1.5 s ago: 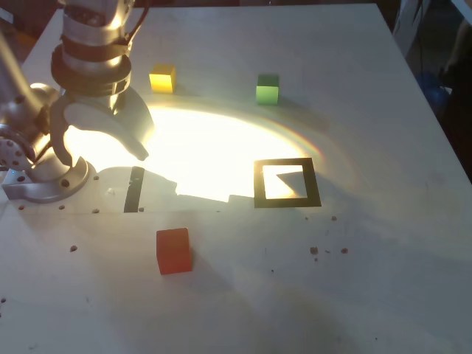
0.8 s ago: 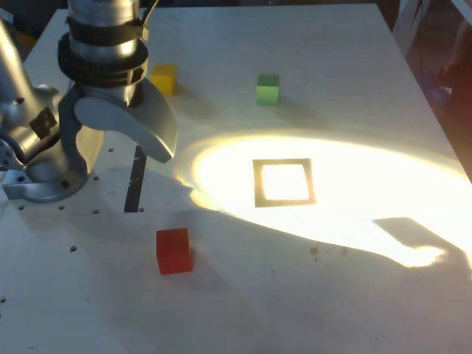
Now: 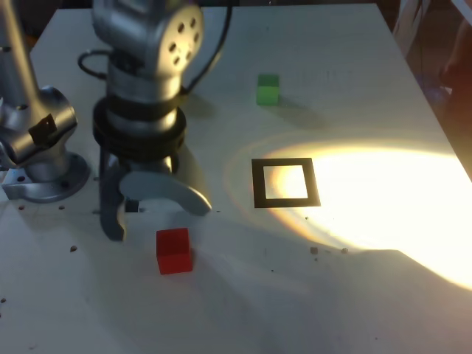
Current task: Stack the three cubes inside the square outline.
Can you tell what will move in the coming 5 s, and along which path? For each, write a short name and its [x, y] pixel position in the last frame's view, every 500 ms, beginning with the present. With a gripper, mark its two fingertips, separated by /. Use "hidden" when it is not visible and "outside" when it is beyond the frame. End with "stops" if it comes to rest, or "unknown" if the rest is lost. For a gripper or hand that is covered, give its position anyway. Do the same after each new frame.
red cube: [174, 251] [173, 252] [173, 253] [179, 243] [240, 174] [285, 148] [291, 161] [287, 167] [290, 166] stops
gripper: [199, 220]/[124, 223] [196, 256]/[132, 254] [177, 259]/[142, 259] [181, 254]/[166, 255] [240, 184]/[225, 183] [282, 158]/[269, 158] [291, 171]/[277, 171] [288, 177]/[273, 175] [327, 162]/[264, 157] [281, 92]/[216, 88] [211, 63]/[155, 53]

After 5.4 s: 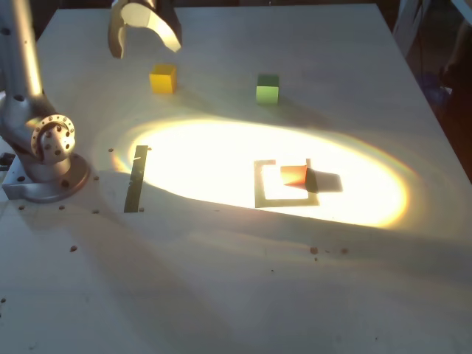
yellow cube: [163, 78] [163, 78] [162, 79] [163, 75] [184, 57] [249, 78] [273, 122] [280, 141] [289, 147] [296, 146] [296, 146]
gripper: [173, 60]/[122, 49] [179, 78]/[136, 68] [173, 85]/[143, 79] [169, 83]/[149, 79] [190, 63]/[167, 60] [267, 76]/[240, 74] [288, 141]/[260, 137] [294, 146]/[267, 142] [304, 153]/[273, 147] [316, 147]/[280, 141] [336, 136]/[272, 125]

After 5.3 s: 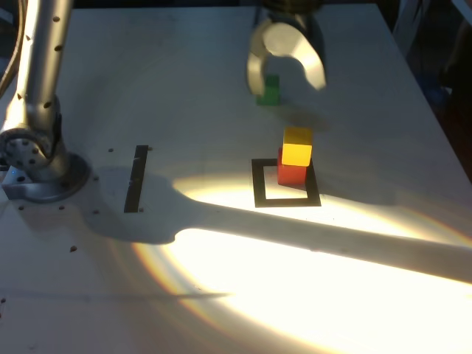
green cube: [268, 89] [268, 89] [268, 89] [267, 89] [263, 89] [266, 55] [276, 78] [287, 117] [291, 122] [294, 126] [296, 128]
gripper: [324, 89]/[259, 80] [291, 79]/[236, 68] [290, 98]/[246, 89] [270, 100]/[249, 96] [267, 98]/[253, 95] [271, 68]/[256, 66] [287, 93]/[268, 90] [293, 131]/[274, 127] [299, 133]/[281, 129] [323, 141]/[279, 132] [345, 138]/[277, 125]

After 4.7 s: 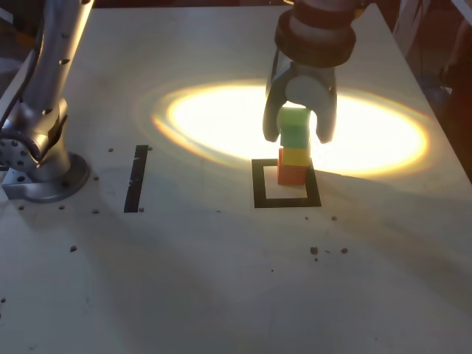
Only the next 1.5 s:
gripper: [334, 142]/[278, 130] [360, 98]/[285, 93] [278, 73]/[201, 70] [225, 91]/[156, 96]

